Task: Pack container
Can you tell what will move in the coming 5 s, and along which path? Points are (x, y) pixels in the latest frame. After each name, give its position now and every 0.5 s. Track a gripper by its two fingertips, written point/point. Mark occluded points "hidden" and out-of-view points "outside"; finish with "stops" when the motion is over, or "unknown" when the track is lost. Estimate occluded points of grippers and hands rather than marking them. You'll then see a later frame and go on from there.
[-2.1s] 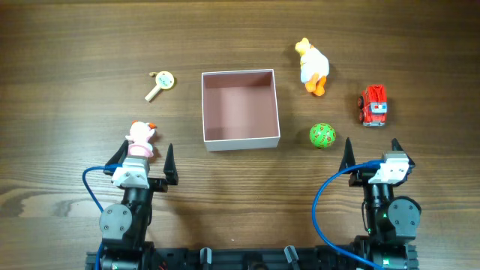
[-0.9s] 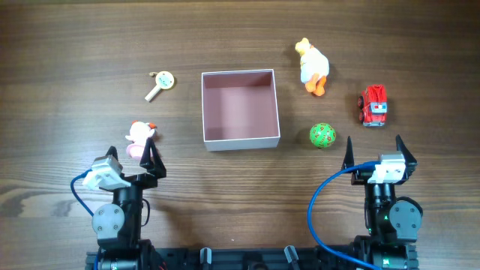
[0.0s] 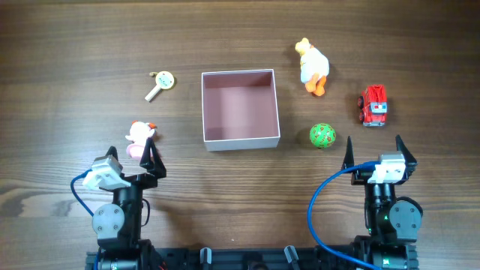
robot's right gripper: (349, 140)/(393, 137) (349, 140)/(393, 137) (347, 140)/(392, 137) (322, 152)/(364, 133) (327, 126)/(371, 97) (325, 36)/(357, 22) (359, 55)/(397, 64) (366, 83)/(405, 91) (355, 92)/(392, 93) (353, 99)/(386, 96) (357, 97)/(392, 93)

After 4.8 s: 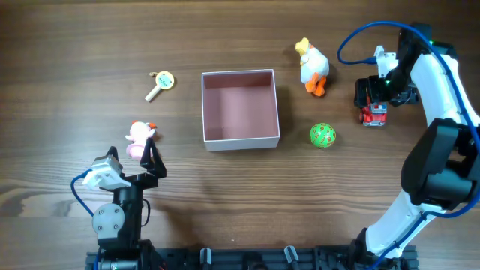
red toy fire truck: (373, 105) (373, 105) (373, 105) (373, 105) (373, 105) (371, 105) (373, 103) (379, 85) (377, 87) (372, 92) (357, 79)
robot's right gripper: (357, 99)/(391, 96) (358, 97)/(391, 92) (357, 97)/(391, 92) (356, 96)/(389, 92) (355, 103)/(386, 98) (365, 99)/(379, 97) (367, 95)/(381, 93) (373, 79)/(388, 77) (371, 80)/(386, 79) (366, 85)/(381, 84) (350, 72)/(364, 72)

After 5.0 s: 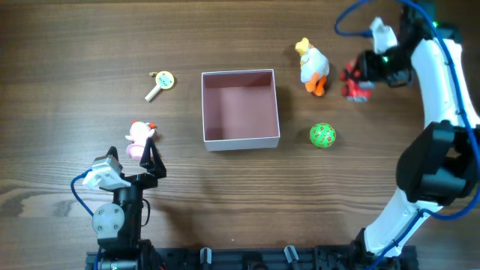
red toy fire truck: (357, 79) (307, 81) (257, 82) (251, 86) (256, 92) (256, 94) (257, 97) (257, 100) stops
robot's right gripper: (350, 72)/(364, 72) (256, 62)/(271, 57) (236, 77)/(252, 73) (240, 85)/(255, 82) (247, 89)/(262, 87) (248, 93)/(262, 90) (249, 96)/(263, 93) (247, 96)/(265, 93) (249, 94)/(268, 91) (239, 63)/(262, 58) (323, 5)/(368, 7)

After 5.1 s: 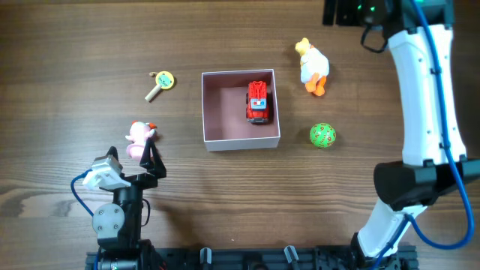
white plush duck with orange feet: (313, 67) (313, 67) (313, 67) (313, 67) (313, 67) (313, 67) (313, 67) (312, 69) (316, 38) (259, 35) (234, 56)
robot's right gripper: (321, 13)/(365, 12) (305, 57)/(340, 46) (301, 60)/(335, 50) (298, 58)/(331, 51) (300, 67)/(332, 58) (299, 70)/(330, 62) (298, 68)/(328, 59) (308, 71)/(317, 69) (311, 39)/(322, 36) (251, 42)/(263, 34) (233, 71)/(240, 60)

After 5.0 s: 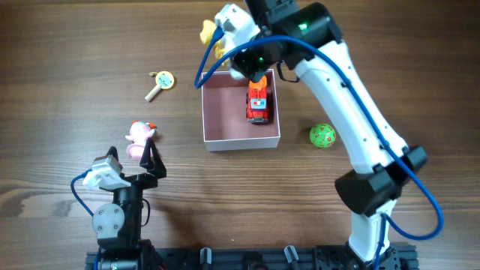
white plush duck with orange feet: (234, 56) (228, 72) (226, 79) (226, 84) (225, 89) (226, 89) (227, 88) (228, 88) (226, 99) stops
robot's right gripper: (233, 71)/(240, 60) (230, 85)/(235, 75) (226, 91)/(231, 82) (225, 97)/(233, 84) (223, 99)/(234, 81) (223, 94)/(239, 73) (222, 91)/(242, 70) (218, 82)/(240, 62) (220, 73)/(243, 56) (222, 80)/(253, 62) (283, 74)/(325, 67)

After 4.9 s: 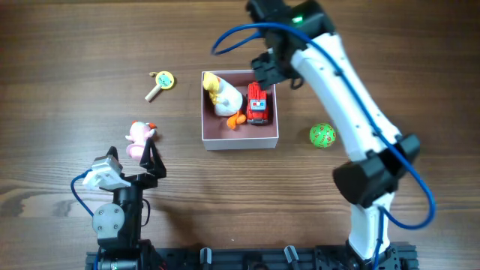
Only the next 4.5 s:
robot's right gripper: (270, 81)/(309, 68) (301, 66)/(345, 67) (310, 91)/(352, 95) (311, 117)/(349, 124) (298, 124)/(332, 128) (305, 125)/(340, 126) (303, 135)/(337, 136) (301, 129)/(334, 129) (302, 133)/(335, 134) (305, 133)/(332, 133)

